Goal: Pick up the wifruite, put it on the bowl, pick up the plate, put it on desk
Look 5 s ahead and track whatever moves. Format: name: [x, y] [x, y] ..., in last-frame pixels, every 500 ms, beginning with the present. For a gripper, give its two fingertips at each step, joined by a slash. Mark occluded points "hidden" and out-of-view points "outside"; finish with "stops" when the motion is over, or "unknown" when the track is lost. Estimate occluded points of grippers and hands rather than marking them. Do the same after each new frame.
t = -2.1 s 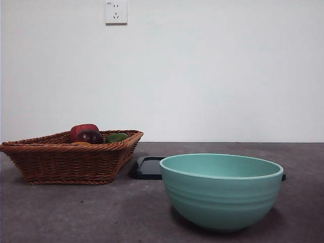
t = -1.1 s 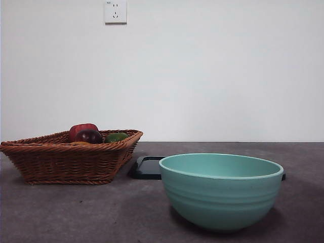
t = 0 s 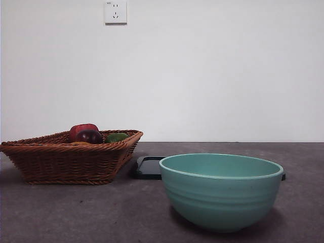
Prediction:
left gripper: outside outside outside outside outside outside [4, 40]/[60, 10] [16, 80]/[70, 58] [40, 123]/[93, 113] [56, 151]/[104, 146] [57, 157]/[105, 153]

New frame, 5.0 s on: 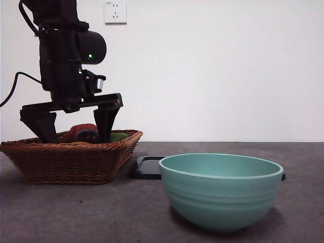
orange-brown kiwi fruit: [78, 155] [78, 155] [74, 143] [73, 98] [92, 61] [147, 48] [193, 101] [208, 153] [210, 175] [215, 190] [216, 190]
left gripper: [57, 157]/[105, 153] [59, 159]/[95, 156] [59, 143]/[93, 144] [57, 97]/[96, 102] [74, 56]/[119, 67] [124, 46]/[177, 52] [171, 100]/[225, 106] [186, 151]/[240, 160] [187, 173]/[243, 181] [195, 140]/[267, 137] outside

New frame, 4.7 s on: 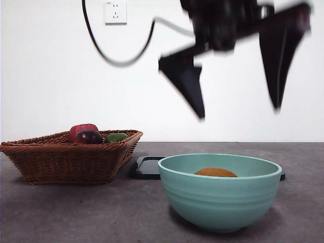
orange-brown kiwi fruit: [216, 190] [216, 190] [216, 190] [216, 190] [216, 190] [216, 190] [216, 190] [216, 190] [218, 182] [220, 175] hidden
teal bowl: [220, 191] [220, 191] [220, 191] [220, 191] [220, 191] [220, 191] [220, 191] [220, 191] [222, 183] [214, 161] [198, 138]
right gripper: outside outside outside outside outside outside [256, 113]/[315, 140] [248, 168]/[309, 180] [253, 173]/[284, 176] [247, 151]/[254, 151] [226, 132]/[231, 132]

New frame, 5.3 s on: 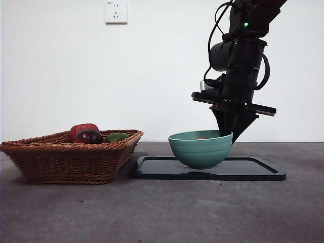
teal bowl: [200, 149] [204, 153] stops
left gripper: outside outside outside outside outside outside outside [143, 49]/[212, 16] [168, 93]/[226, 78] [183, 119]/[233, 111] [185, 139]/[235, 134]
right gripper: [226, 145]/[230, 145] [218, 146]/[236, 150] [230, 71]/[269, 75] outside outside outside outside outside outside outside outside

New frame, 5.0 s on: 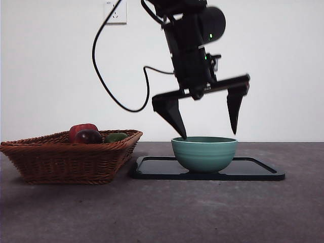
orange-brown kiwi fruit: hidden hidden hidden hidden hidden [193, 52] [111, 41] [74, 97] [78, 146] [79, 150] [80, 153]
left gripper: [185, 140]/[235, 135] [185, 150]/[231, 148] [189, 152]/[229, 150] [193, 153]/[226, 152] [191, 130]/[219, 129] [181, 66]/[211, 65] [95, 33]/[130, 42] [60, 91]/[92, 99] [66, 143]/[96, 148] [62, 138]/[97, 142] [53, 111]/[98, 113]

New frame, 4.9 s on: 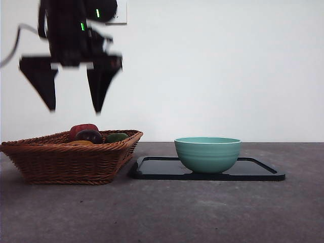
teal bowl: [208, 154] [208, 154] [208, 154] [208, 154] [208, 154] [208, 154] [209, 154] [220, 146] [237, 146] [225, 186] [223, 192]
right gripper: outside outside outside outside outside [234, 73]/[289, 92] [224, 144]/[258, 151] [248, 144]/[253, 145] [269, 138]/[275, 139] [256, 178]/[263, 179] [232, 178]/[279, 182]

